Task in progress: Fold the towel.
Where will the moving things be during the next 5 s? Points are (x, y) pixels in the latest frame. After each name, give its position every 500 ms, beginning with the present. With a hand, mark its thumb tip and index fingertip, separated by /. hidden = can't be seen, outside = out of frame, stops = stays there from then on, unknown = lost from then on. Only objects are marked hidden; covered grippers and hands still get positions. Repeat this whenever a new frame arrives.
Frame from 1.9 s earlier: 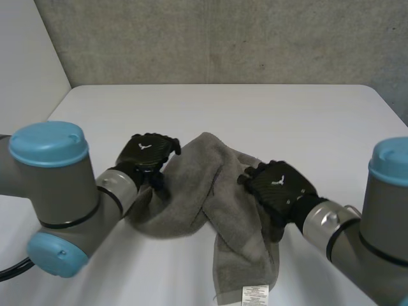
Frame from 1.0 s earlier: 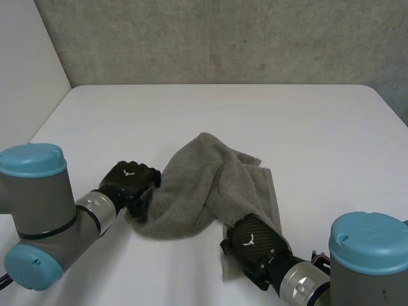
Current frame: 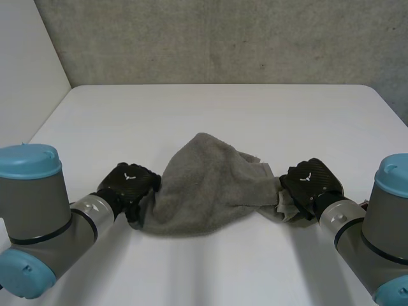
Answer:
gray towel: (214, 190) (217, 187) (217, 179) (217, 170) (217, 162) (217, 162) (215, 162) (209, 162) (207, 165) (209, 163) (221, 154)
left robot hand: (136, 226)/(157, 189) (136, 216)/(157, 191) (131, 204)/(148, 181) (125, 193)/(139, 171) (120, 181)/(130, 161) (125, 183)/(136, 163) (127, 185)/(138, 165) (130, 195)/(146, 170) (132, 219)/(154, 179) (132, 212)/(150, 174) (112, 184)/(123, 154)
right robot hand: (302, 214)/(282, 184) (303, 210)/(282, 180) (307, 208)/(284, 174) (312, 207)/(286, 168) (316, 206)/(288, 163) (308, 221)/(286, 168) (305, 216)/(287, 169) (318, 192)/(302, 155) (331, 186)/(317, 152) (339, 184)/(326, 150) (358, 173)/(346, 138)

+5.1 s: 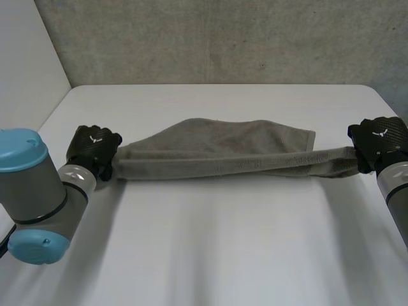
gray towel: (224, 152) (224, 116) (221, 126) (219, 136) (224, 142) (237, 182) (242, 173) (242, 177) (248, 178) (258, 177) (268, 178)
left robot hand: (106, 178)/(117, 149) (55, 84)/(66, 41) (80, 114)/(92, 79) (104, 145)/(117, 117) (102, 157)/(121, 126) (99, 168)/(120, 138) (131, 150)/(147, 124) (134, 150)/(153, 106) (134, 156)/(153, 103) (133, 166)/(151, 109) (131, 171)/(149, 111)
right robot hand: (363, 170)/(351, 136) outside outside (323, 164)/(303, 138) (373, 143)/(349, 110) (379, 163)/(352, 134) (356, 158)/(343, 131) (356, 164)/(345, 119) (369, 172)/(357, 125) (390, 181)/(377, 143) (388, 173)/(373, 142)

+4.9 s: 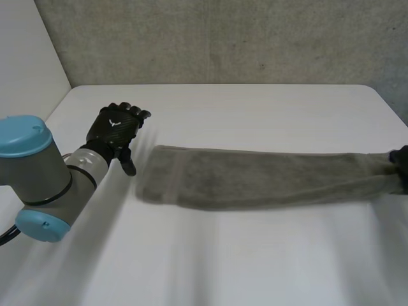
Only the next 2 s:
gray towel: (266, 177) (265, 181) (238, 184) (237, 184) (230, 179)
left robot hand: (131, 173)/(149, 115) (131, 164)/(151, 102) (150, 170)/(172, 107) (187, 184)/(216, 119) (171, 171)/(194, 103)
right robot hand: (406, 189)/(392, 158) (309, 137)/(290, 108) (225, 193)/(206, 161) (309, 218)/(289, 177) (297, 173)/(279, 138)

